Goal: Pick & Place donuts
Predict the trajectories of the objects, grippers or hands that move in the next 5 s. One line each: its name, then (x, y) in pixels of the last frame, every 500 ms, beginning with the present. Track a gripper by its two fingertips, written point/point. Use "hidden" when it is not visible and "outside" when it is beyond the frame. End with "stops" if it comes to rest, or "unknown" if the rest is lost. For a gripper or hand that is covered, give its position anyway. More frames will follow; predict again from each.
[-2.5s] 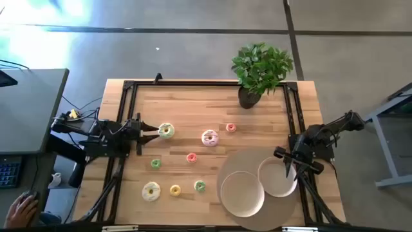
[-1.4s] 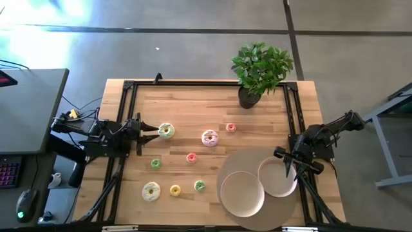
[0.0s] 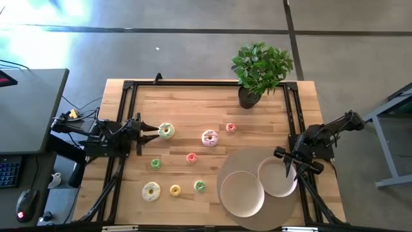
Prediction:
robot's left gripper: (159, 129)/(159, 135) (159, 129)/(159, 135) (159, 127)/(159, 133) (159, 128)/(159, 134) (159, 132)/(159, 137) (159, 133)/(159, 137) (159, 132)/(159, 136) (159, 131)/(159, 136) (158, 126)/(159, 130) (158, 120)/(159, 124) (158, 119)/(159, 124)
robot's right gripper: (294, 180)/(287, 177) (294, 180)/(287, 177) (294, 180)/(287, 177) (294, 180)/(287, 177) (294, 180)/(287, 177) (291, 178)/(285, 174) (285, 171)/(279, 166) (273, 157)/(269, 151) (256, 133)/(257, 128) (237, 133)/(239, 129) (227, 132)/(229, 128)

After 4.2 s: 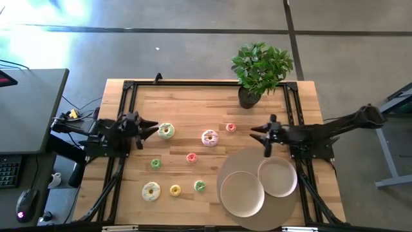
small pink donut: (231, 128) (231, 127) (231, 127) (244, 140) (262, 161) hidden hidden hidden hidden (276, 170) (276, 170)
robot's left gripper: (158, 123)/(159, 128) (157, 119)/(159, 123) (158, 120)/(159, 125) (158, 120)/(159, 125) (158, 120)/(159, 125) (158, 120)/(159, 125) (158, 120)/(159, 125) (158, 120)/(159, 125) (160, 127)/(160, 133) (161, 143)/(161, 149) (156, 156)/(157, 162)
robot's right gripper: (248, 134)/(250, 130) (232, 133)/(234, 128) (228, 130)/(229, 129) (239, 135)/(239, 135) (263, 165)/(263, 164) (273, 174)/(273, 174) (274, 175)/(275, 171) (259, 167)/(260, 160) (234, 152)/(235, 145) (232, 145)/(234, 139) (232, 146)/(234, 140)

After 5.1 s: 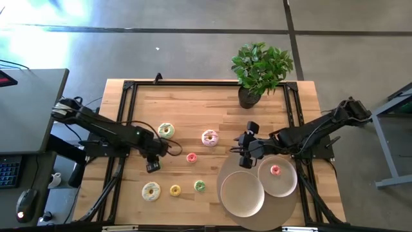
small pink donut: (191, 157) (191, 157) (191, 157) (191, 157) (197, 156) (233, 158) (263, 164) hidden hidden (270, 168) (270, 168)
robot's left gripper: (155, 156)/(157, 162) (177, 154)/(178, 160) (179, 152)/(180, 157) (179, 150)/(180, 156) (179, 150)/(180, 156) (181, 150)/(182, 156) (184, 150)/(185, 156) (185, 150)/(186, 156) (185, 150)/(186, 156) (188, 158)/(188, 163) (188, 154)/(189, 159)
robot's right gripper: (232, 146)/(234, 140) (230, 148)/(232, 141) (205, 160)/(204, 154) (194, 163)/(193, 157) (197, 158)/(197, 157) (237, 159)/(237, 159) (269, 170)/(269, 170) (268, 168)/(269, 165) (264, 175)/(264, 168) (230, 179)/(228, 170) (203, 183)/(201, 176)

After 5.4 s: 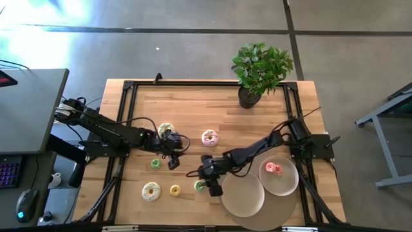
small green striped donut: (200, 186) (201, 184) (202, 182) hidden hidden hidden hidden hidden hidden (287, 184) (287, 184)
robot's left gripper: (183, 148)/(185, 154) (181, 147)/(183, 152) (181, 147)/(182, 152) (181, 147)/(182, 152) (181, 145)/(183, 150) (181, 144)/(183, 150) (181, 145)/(183, 150) (181, 144)/(183, 149) (181, 145)/(183, 150) (175, 162)/(176, 167) (162, 161)/(164, 167)
robot's right gripper: (201, 186)/(199, 180) (202, 182)/(202, 182) (203, 179)/(203, 179) (243, 168)/(243, 168) (272, 174)/(272, 174) (276, 177)/(276, 177) (279, 178)/(279, 178) (286, 178)/(286, 177) (292, 183)/(295, 177) (246, 171)/(248, 165) (222, 169)/(223, 162)

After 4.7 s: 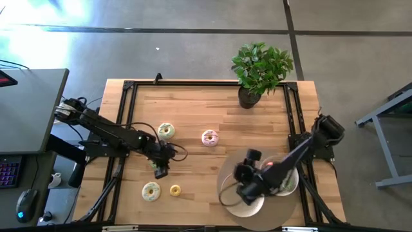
small green donut: (155, 164) hidden hidden hidden (185, 171) (190, 166) (192, 164) (198, 159) hidden hidden hidden
robot's left gripper: (169, 163)/(170, 168) (160, 163)/(162, 168) (158, 161)/(160, 167) (158, 163)/(160, 166) (186, 175)/(186, 176) (194, 168)/(194, 168) (195, 165)/(195, 165) (195, 158)/(196, 166) (194, 152)/(195, 161) stops
robot's right gripper: (237, 169)/(239, 162) (214, 167)/(215, 161) (210, 169)/(209, 162) (211, 170)/(209, 163) (202, 168)/(200, 162) (196, 171)/(194, 165) (195, 166)/(194, 164) (197, 162)/(197, 161) (241, 156)/(241, 156) (265, 170)/(265, 170) (269, 178)/(269, 177)

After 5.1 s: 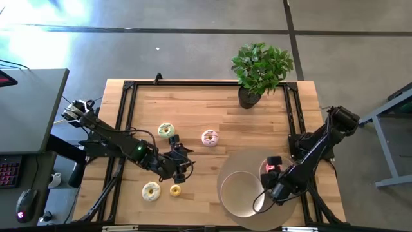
small yellow donut: (175, 190) (175, 190) (175, 190) hidden hidden (210, 174) (212, 176) (216, 177) (216, 176) hidden hidden
robot's left gripper: (194, 151)/(195, 161) (194, 150)/(196, 160) (180, 168)/(180, 177) (176, 183)/(176, 191) (192, 179)/(192, 180) (215, 174)/(215, 174) (217, 175)/(217, 175) (220, 174)/(220, 175) (222, 168)/(221, 173) (222, 160)/(222, 169) (222, 158)/(222, 167)
robot's right gripper: (268, 178)/(268, 176) (270, 189)/(269, 182) (233, 174)/(234, 165) (222, 170)/(221, 162) (219, 177)/(217, 171) (221, 179)/(218, 175) (219, 176)/(216, 170) (219, 177)/(217, 173) (219, 176)/(219, 176) (228, 182)/(227, 182) (250, 170)/(250, 169)

